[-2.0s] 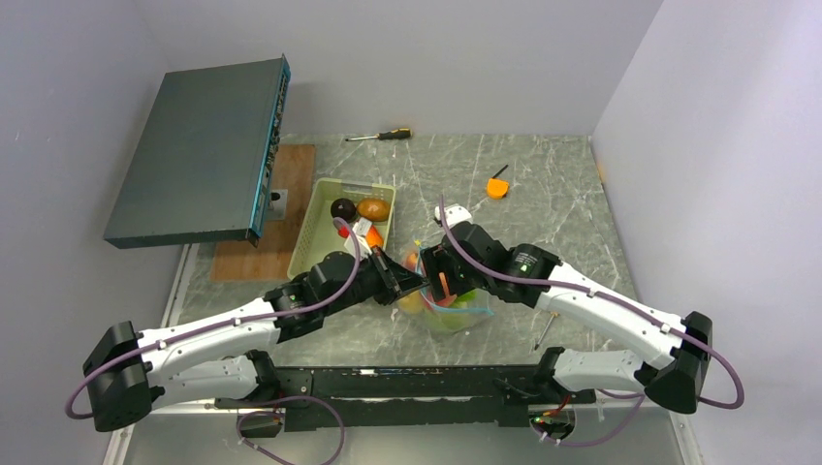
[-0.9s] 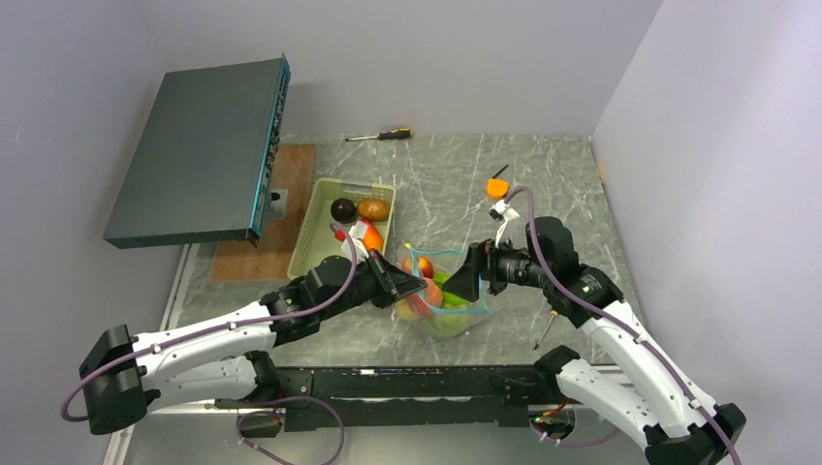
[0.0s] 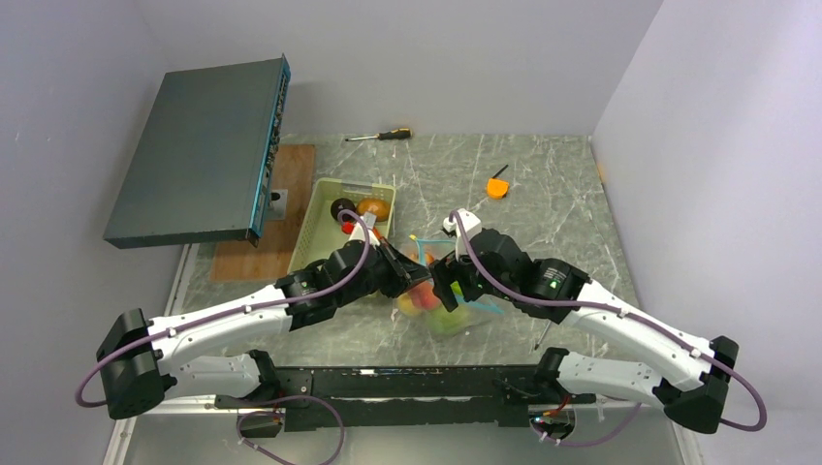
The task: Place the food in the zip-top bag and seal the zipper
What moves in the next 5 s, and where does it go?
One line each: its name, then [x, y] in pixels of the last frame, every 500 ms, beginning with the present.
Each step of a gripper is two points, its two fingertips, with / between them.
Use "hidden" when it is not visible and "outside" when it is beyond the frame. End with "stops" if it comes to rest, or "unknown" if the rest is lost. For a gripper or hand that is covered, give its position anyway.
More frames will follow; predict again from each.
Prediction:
robot's left gripper: [432, 272]/[432, 272] [407, 273]/[425, 261] [364, 252]/[393, 266] [386, 241]/[400, 275] [397, 243]/[399, 262] [397, 253]/[397, 257] [399, 258]/[399, 258] stops
robot's right gripper: [436, 289]/[465, 267] [446, 274]/[453, 269] [448, 272]/[448, 272] [444, 277]/[444, 277] [444, 277]/[444, 277] [441, 278]/[442, 277] [421, 261]/[436, 247] [389, 245]/[395, 237] [385, 254]/[389, 247] [388, 257]/[391, 253] [392, 256]/[393, 254]

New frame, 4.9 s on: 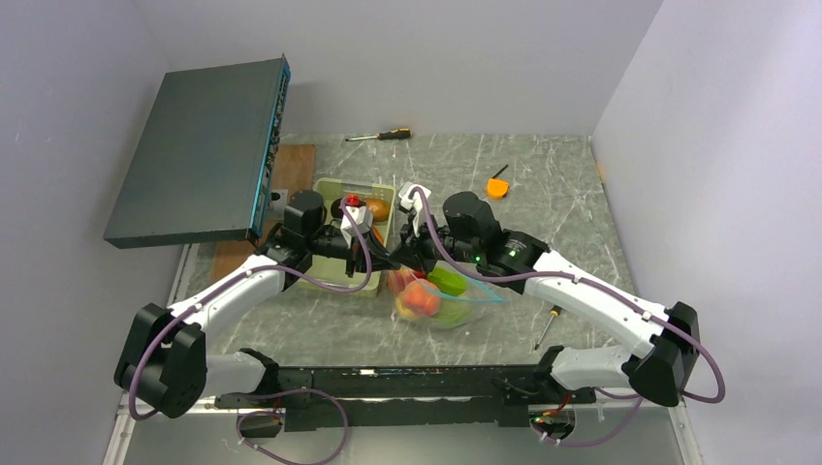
clear zip-top bag with blue zipper: [442, 292] [441, 290] [436, 297] [434, 295] [435, 297] [423, 296] [418, 296] [417, 296] [434, 269] [489, 262] [506, 270]
orange-red peach: [423, 298] [421, 293] [415, 293] [419, 289] [421, 290] [406, 291] [401, 292] [400, 292] [426, 259] [493, 242] [496, 253]
pale green cabbage: [446, 308] [446, 308] [441, 318] [448, 319] [451, 320] [430, 316] [423, 317] [422, 316] [427, 299] [477, 279] [507, 286]
green cucumber: [446, 280] [450, 280] [444, 293] [448, 288] [449, 290] [437, 291] [434, 296] [434, 296] [446, 280] [502, 269] [508, 270]
yellow fruit: [407, 304] [406, 302] [402, 307] [411, 307] [412, 309] [404, 302] [403, 299] [404, 295] [408, 269] [470, 247] [518, 260]
red apple: [412, 275] [410, 272] [410, 272] [416, 271] [418, 273] [415, 268] [411, 267] [411, 267] [434, 247] [499, 237] [504, 240]
robot's left gripper: [399, 266]/[399, 266] [398, 259]/[398, 259] [393, 251]/[393, 251] [390, 247]/[390, 247] [389, 247]/[389, 247] [389, 246]/[389, 246] [389, 246]/[389, 246] [389, 245]/[389, 245] [376, 216]/[390, 244] [361, 194]/[385, 224] [331, 185]/[365, 211]
robot's right gripper: [390, 256]/[391, 254] [404, 256]/[405, 254] [429, 265]/[430, 263] [463, 283]/[464, 282] [485, 295]/[486, 294] [451, 301]/[472, 287] [409, 282]/[428, 266] [399, 273]/[411, 265] [436, 244]/[437, 244] [527, 231]/[527, 231] [513, 232]/[514, 232]

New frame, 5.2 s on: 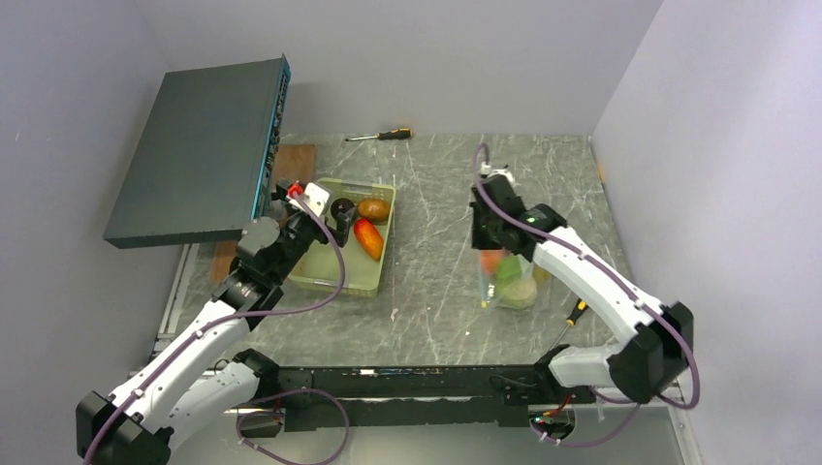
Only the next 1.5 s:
clear zip-top bag with blue zipper: [510, 274] [471, 279] [464, 279] [464, 279]
orange-red peach: [493, 258] [457, 272] [447, 274] [447, 274]
pale green cabbage: [516, 290] [494, 290] [487, 289] [487, 289]
green cucumber: [507, 271] [464, 286] [450, 304] [450, 304]
yellow fruit: [534, 267] [503, 269] [495, 263] [495, 263]
red apple: [501, 241] [465, 247] [457, 247] [457, 247]
robot's left gripper: [317, 184]/[354, 206] [306, 182]/[346, 202] [305, 183]/[347, 203] [194, 190]/[243, 201]
robot's right gripper: [476, 240]/[476, 240] [430, 258]/[444, 257] [435, 237]/[471, 232] [521, 207]/[565, 203]

